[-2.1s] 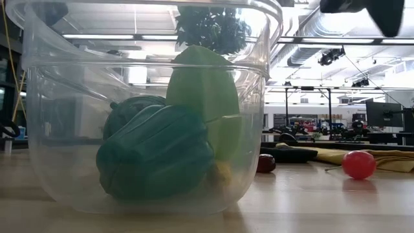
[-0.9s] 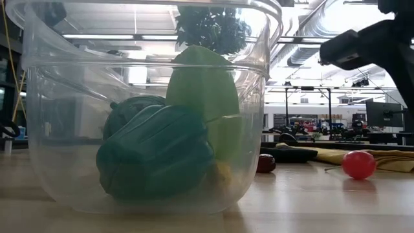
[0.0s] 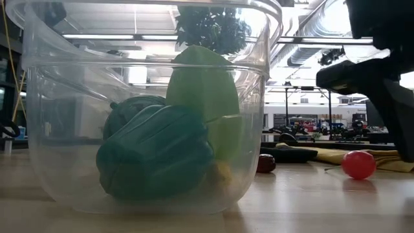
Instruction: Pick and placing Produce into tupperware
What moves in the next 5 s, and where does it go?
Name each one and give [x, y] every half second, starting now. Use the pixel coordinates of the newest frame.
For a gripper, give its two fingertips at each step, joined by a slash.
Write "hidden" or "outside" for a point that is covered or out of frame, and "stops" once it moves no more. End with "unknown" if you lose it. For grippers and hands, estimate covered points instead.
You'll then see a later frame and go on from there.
robot's right gripper: outside outside/[404, 169] outside/[412, 170] outside outside outside [398, 100]/[371, 104] outside/[329, 6] outside outside outside

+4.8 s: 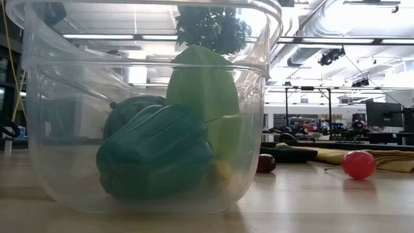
small dark green vegetable: hidden hidden hidden hidden [180, 11] [188, 44] hidden hidden hidden hidden hidden
robot's right gripper: outside outside outside outside [165, 8]/[176, 22] [177, 50]/[190, 62] [181, 57]/[194, 68] [173, 53]/[194, 71] outside/[171, 0] outside outside/[311, 11]

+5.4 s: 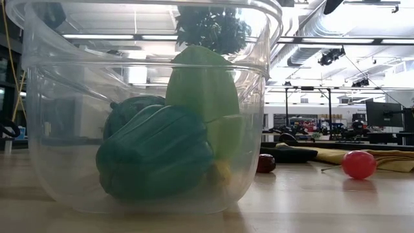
red cherry: [358, 164] [358, 164] [358, 164] [358, 164] [358, 164] [358, 164] [358, 164] [357, 164] [356, 164] [354, 164] [352, 159]
robot's right gripper: [309, 1]/[328, 13] [301, 14]/[323, 21] [302, 34]/[325, 36] [301, 70]/[331, 70] [349, 98]/[389, 97] [334, 132]/[371, 132] [340, 168]/[382, 171] [344, 170]/[385, 171] [333, 168]/[370, 170] [337, 168]/[364, 169] [339, 168]/[363, 169]

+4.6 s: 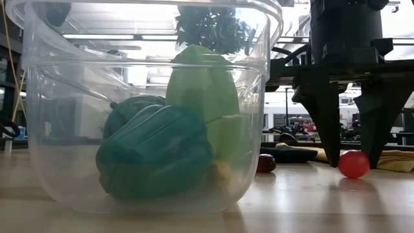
red cherry: [354, 164] [351, 158] [333, 112] [298, 34] hidden hidden hidden [177, 8] [179, 30] [181, 53] hidden
robot's right gripper: [338, 168]/[363, 169] [339, 167]/[363, 169] [325, 125]/[348, 126] [284, 35]/[302, 37] outside outside outside outside/[177, 15] [172, 52]/[185, 64] [171, 64]/[185, 76] [166, 55]/[189, 76]

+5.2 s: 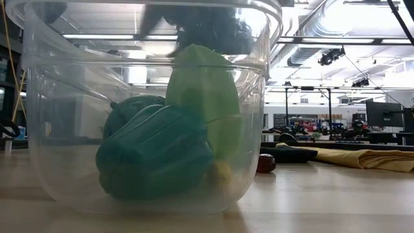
robot's right gripper: [147, 42]/[172, 66] outside outside outside outside [304, 14]/[300, 33] [325, 82]/[317, 92] [302, 101]/[296, 108] [294, 110]/[288, 119] [314, 126]/[303, 135] [293, 126]/[285, 129]

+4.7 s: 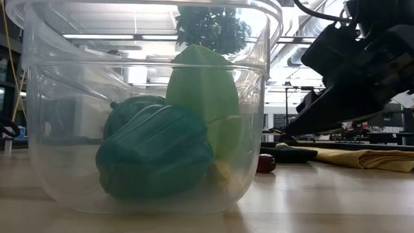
dark reddish-brown oval fruit: [263, 163] [263, 163] [263, 163] [260, 163] [260, 163] [260, 163] hidden hidden [291, 95] hidden hidden
robot's right gripper: [294, 128]/[286, 133] [292, 128]/[286, 130] [278, 144]/[271, 144] [257, 159]/[253, 157] [257, 160]/[253, 159] [254, 163]/[250, 160] [248, 171]/[246, 168] [245, 168]/[245, 166] [263, 131]/[262, 131] outside outside

